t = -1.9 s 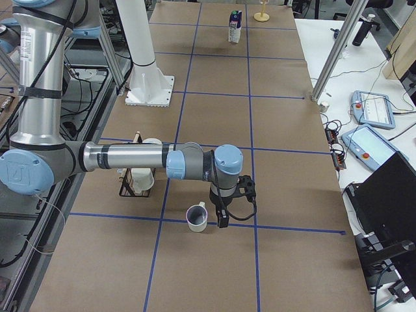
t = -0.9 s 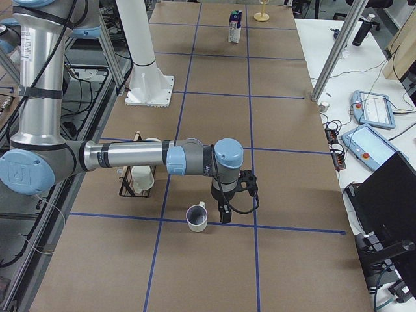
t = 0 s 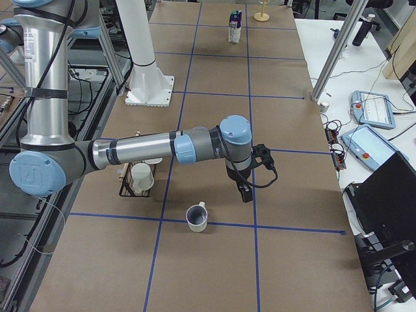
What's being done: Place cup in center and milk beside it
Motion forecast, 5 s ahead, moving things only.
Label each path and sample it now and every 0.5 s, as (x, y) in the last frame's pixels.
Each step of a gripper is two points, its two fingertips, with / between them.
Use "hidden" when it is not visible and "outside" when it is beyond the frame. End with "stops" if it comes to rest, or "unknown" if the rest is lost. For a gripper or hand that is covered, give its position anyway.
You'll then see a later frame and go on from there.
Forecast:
white mug with dark interior: (197, 218) (197, 218) (197, 218) (197, 218) (203, 214) (213, 208) (223, 201) (232, 170) (241, 127) (241, 100) (229, 93)
robot's right gripper: (236, 180)/(246, 200) (235, 176)/(238, 197) (212, 184)/(216, 204) (202, 190)/(208, 209) (193, 202)/(198, 214) (195, 208)/(195, 209) (212, 196)/(212, 197) (249, 158)/(249, 159) (256, 113)/(256, 113) (240, 87)/(240, 87) (229, 80)/(229, 80)

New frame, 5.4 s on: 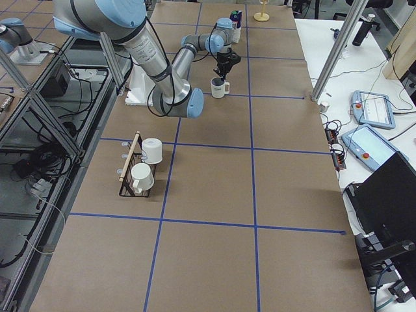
robot's left gripper: outside outside outside outside (241, 5)/(238, 8) (239, 13)/(237, 18) (238, 20)/(235, 26) (236, 23)/(234, 27) (236, 22)/(234, 26) (238, 18)/(236, 21) (242, 18)/(241, 20)
robot's right gripper: (224, 82)/(223, 82) (231, 75)/(227, 78) (251, 71)/(244, 80) (265, 101)/(264, 114) (261, 147)/(267, 165) (238, 186)/(244, 207) (231, 193)/(236, 216) (230, 194)/(235, 216) (230, 194)/(235, 216) (230, 193)/(235, 216) (227, 196)/(231, 219)

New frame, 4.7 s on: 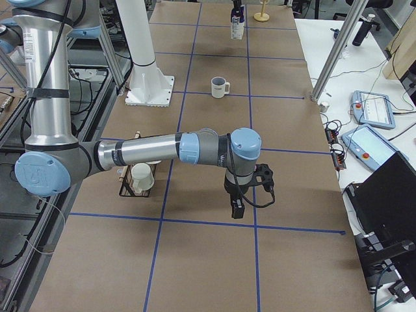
blue and white milk carton: (237, 23) (238, 33) (234, 46) (224, 64) (220, 70) stops
robot's left gripper: (239, 17)/(238, 19) (242, 22)/(242, 23) (236, 36)/(237, 39) (226, 55)/(226, 59) (223, 60)/(222, 64) (225, 61)/(224, 67) (231, 50)/(229, 58) (246, 22)/(242, 31) outside/(245, 6) outside outside
robot's right gripper: (230, 194)/(235, 216) (222, 201)/(226, 224) (212, 214)/(215, 237) (208, 221)/(210, 246) (207, 223)/(209, 247) (207, 223)/(209, 247) (207, 223)/(209, 247) (205, 227)/(206, 251) (205, 227)/(206, 251) (208, 225)/(210, 249) (209, 222)/(211, 246)

